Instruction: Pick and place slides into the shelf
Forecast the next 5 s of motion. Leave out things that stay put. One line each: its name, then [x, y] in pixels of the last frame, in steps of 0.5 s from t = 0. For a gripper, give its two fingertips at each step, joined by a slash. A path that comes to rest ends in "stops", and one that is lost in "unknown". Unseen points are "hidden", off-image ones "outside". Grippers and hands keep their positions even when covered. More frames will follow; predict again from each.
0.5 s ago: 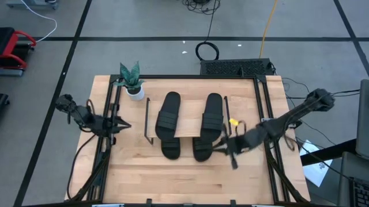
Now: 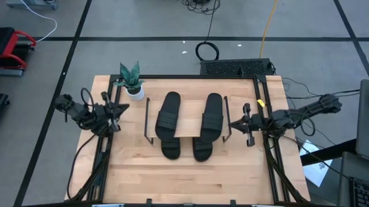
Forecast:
robot's left gripper: [129, 104]/[129, 105] [137, 111]/[137, 112] [142, 110]/[142, 110] [143, 113]/[143, 113] [143, 114]/[143, 114] [141, 117]/[141, 117] [141, 122]/[141, 122] [142, 118]/[142, 119] stops

